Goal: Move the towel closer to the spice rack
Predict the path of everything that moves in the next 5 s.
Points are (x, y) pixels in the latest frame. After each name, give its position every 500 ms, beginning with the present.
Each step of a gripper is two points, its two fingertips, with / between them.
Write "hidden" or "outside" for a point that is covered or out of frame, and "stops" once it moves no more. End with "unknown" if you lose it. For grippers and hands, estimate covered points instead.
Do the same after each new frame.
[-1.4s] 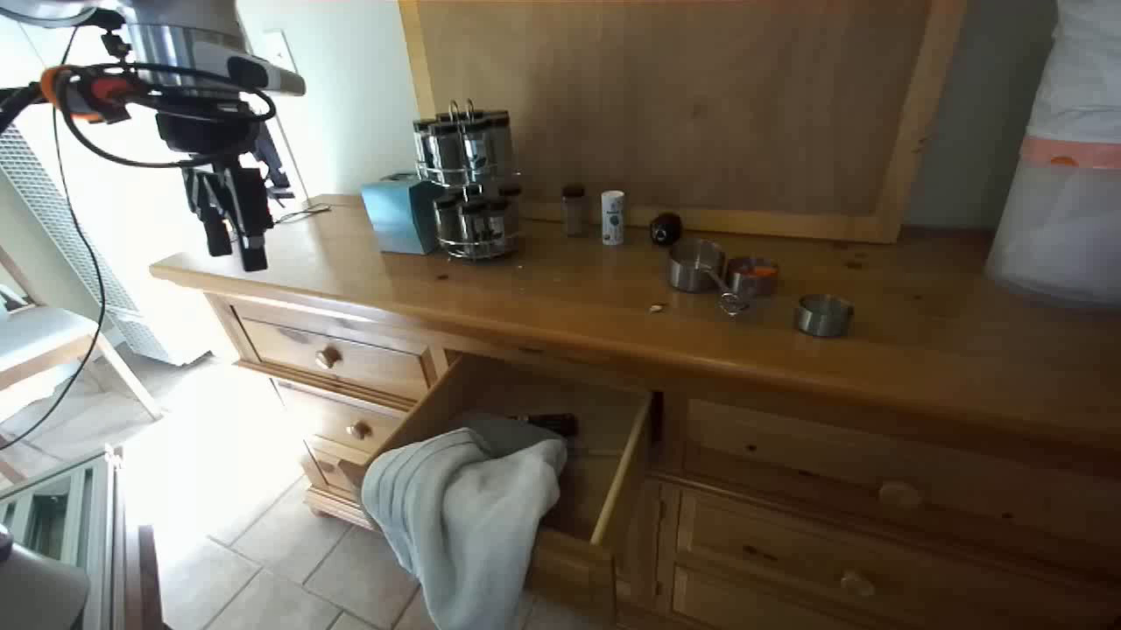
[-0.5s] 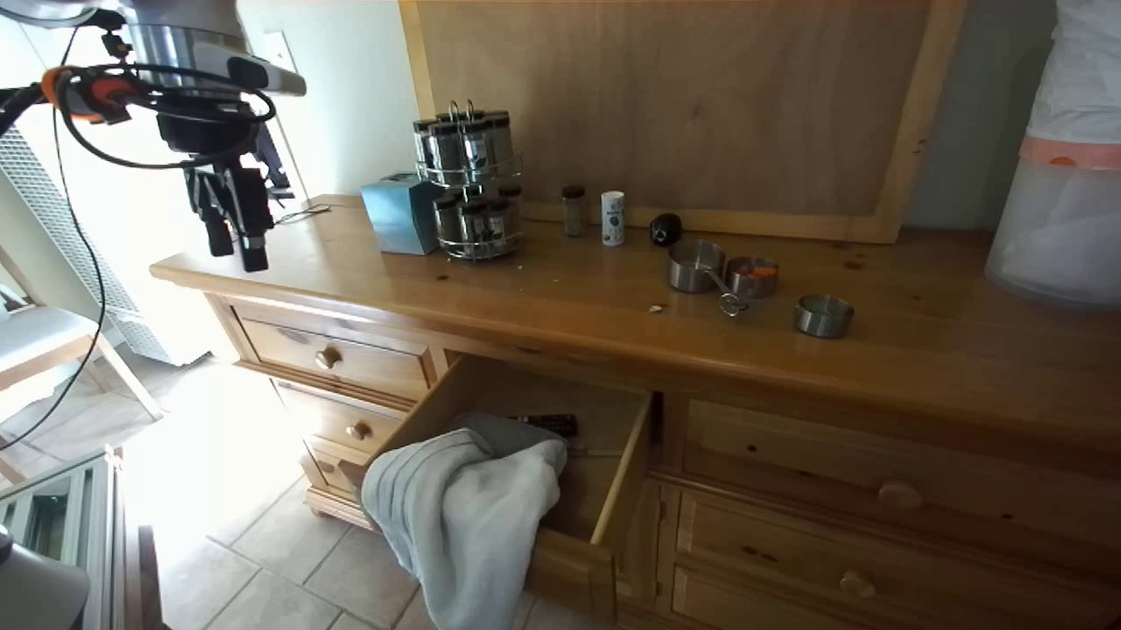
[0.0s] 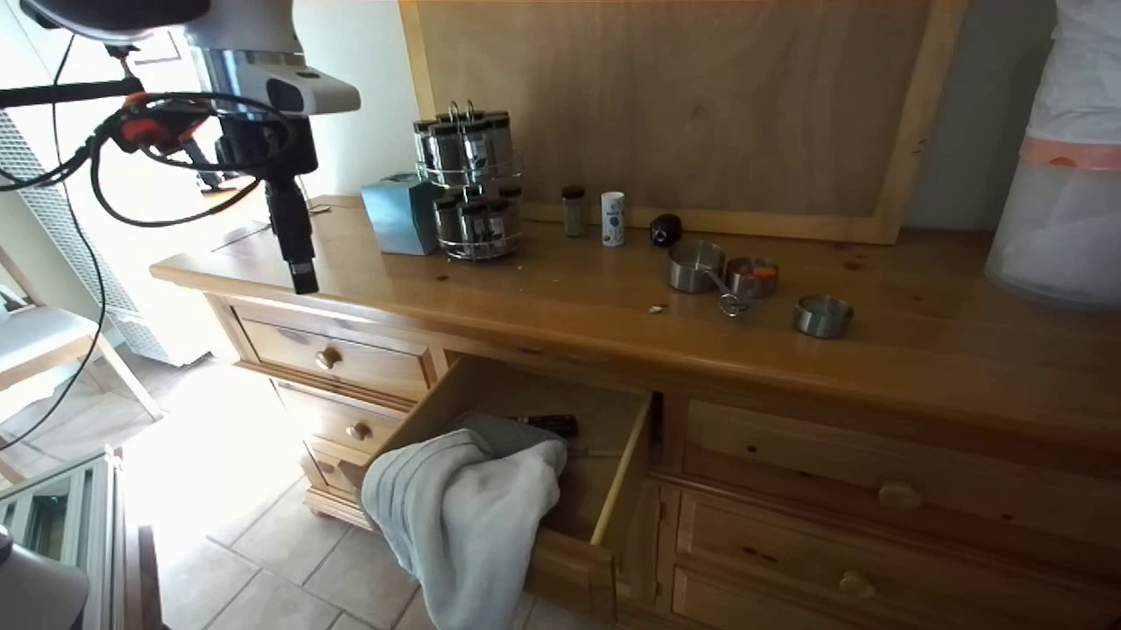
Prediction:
gripper: (309, 290)/(303, 263) (360, 353)/(378, 310) (371, 433)/(414, 383) (372, 438)/(414, 388) (370, 458)/(415, 407) (369, 506)/(417, 450) (400, 521)/(442, 462) (417, 530)/(456, 471) (433, 535)/(464, 485) (446, 522)/(459, 500) (441, 514)/(452, 494)

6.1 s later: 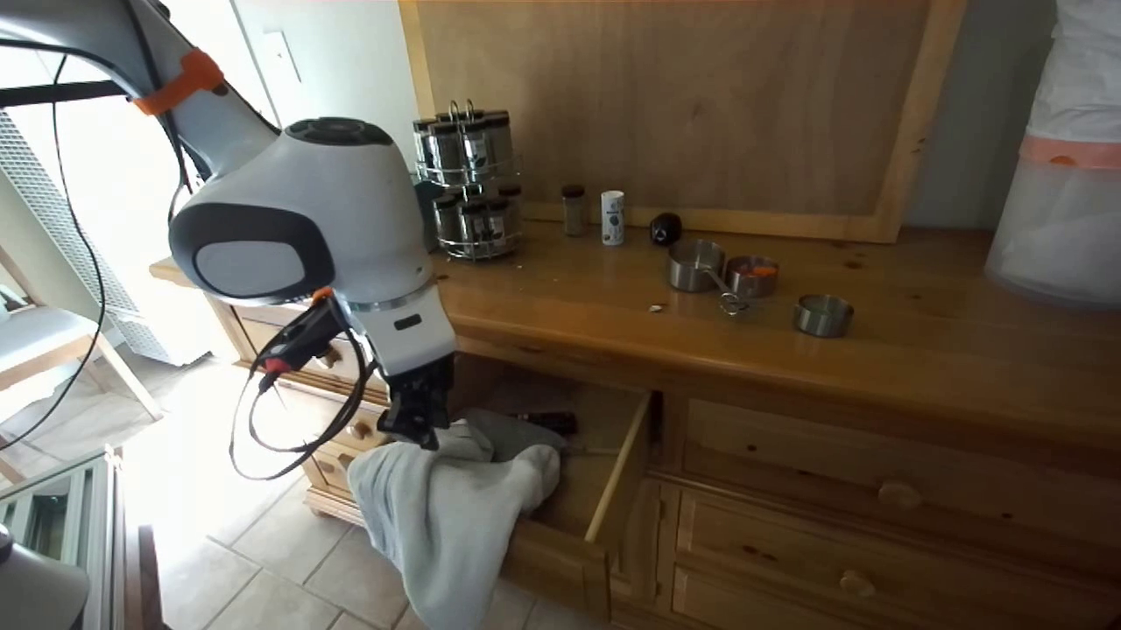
white striped towel: (450, 511) (450, 511) (450, 511) (450, 512) (450, 513) (450, 514) (447, 513) (443, 493) (457, 442) (469, 335) (469, 246)
gripper: (431, 447)/(441, 427) (433, 405)/(442, 385) (424, 441)/(439, 418) (418, 487)/(448, 445) (425, 502)/(448, 471) (432, 493)/(439, 484) (431, 484)/(436, 477) (430, 448)/(435, 442) (448, 395)/(451, 389) (457, 283)/(458, 277) (440, 189)/(440, 184)

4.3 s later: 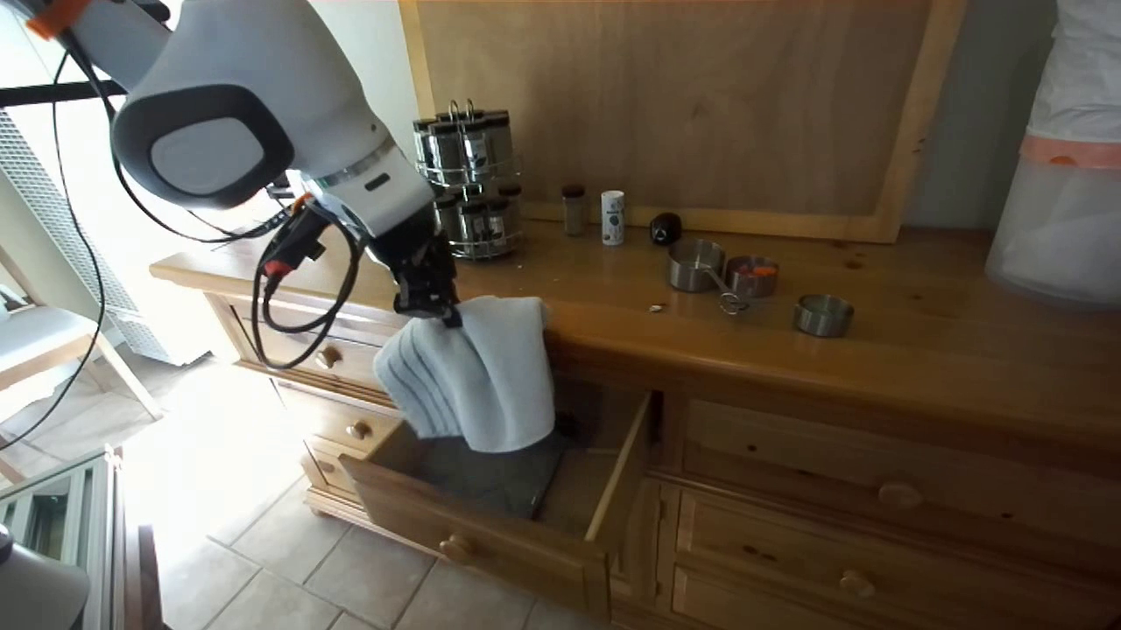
white striped towel: (471, 371) (465, 263) (482, 221) (501, 185) (513, 166) (540, 158) (559, 216) (582, 257) stops
gripper: (457, 324)/(459, 318) (444, 202)/(444, 196) (440, 190)/(440, 184) (466, 140)/(465, 135) (491, 122)/(490, 116) (521, 101)/(520, 94) (548, 162)/(547, 155) (561, 232)/(560, 226) (568, 252)/(566, 243) (567, 250)/(556, 223) (567, 202)/(545, 175)

